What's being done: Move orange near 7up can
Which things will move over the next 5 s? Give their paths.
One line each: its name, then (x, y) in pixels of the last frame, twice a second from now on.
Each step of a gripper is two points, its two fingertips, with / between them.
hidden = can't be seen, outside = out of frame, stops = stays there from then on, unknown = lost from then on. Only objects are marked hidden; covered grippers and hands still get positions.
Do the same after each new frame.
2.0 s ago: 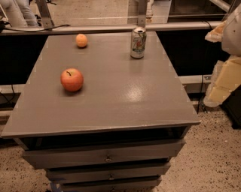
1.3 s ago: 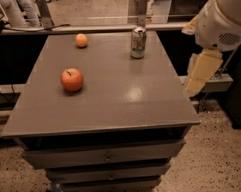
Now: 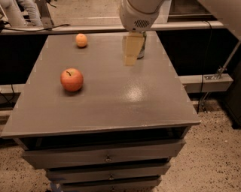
orange: (82, 40) (82, 40) (82, 40) (82, 40) (82, 40) (82, 40) (82, 40) (82, 40) (82, 41) (84, 40) (87, 38)
robot gripper: (129, 66)/(121, 12) (111, 50)/(107, 4) (98, 44)/(99, 5) (89, 43)/(94, 10) (81, 43)/(90, 15) (74, 45)/(84, 19) (68, 49)/(79, 24) (66, 50)/(77, 26) (71, 46)/(80, 31) (78, 40)/(84, 35) (81, 38)/(88, 33)

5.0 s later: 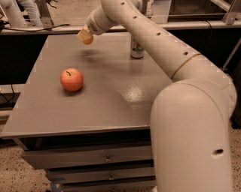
orange: (87, 38) (100, 42) (117, 49) (131, 58) (140, 60) (141, 55) (141, 54) (141, 53) (141, 57) stops
robot gripper: (81, 38)/(88, 33) (92, 42)/(99, 36) (110, 50)/(116, 44) (124, 59)/(131, 51) (134, 61)/(140, 54) (135, 56)/(141, 49) (135, 54)/(140, 47) (135, 53)/(141, 46) (134, 53)/(141, 45) (128, 60)/(143, 38) (129, 63)/(148, 35)

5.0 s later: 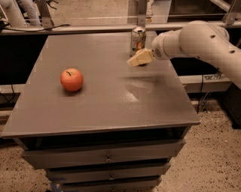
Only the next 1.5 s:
robot gripper: (129, 63)/(148, 35) (140, 71)/(166, 39) (155, 79)/(180, 42) (165, 84)/(187, 43)

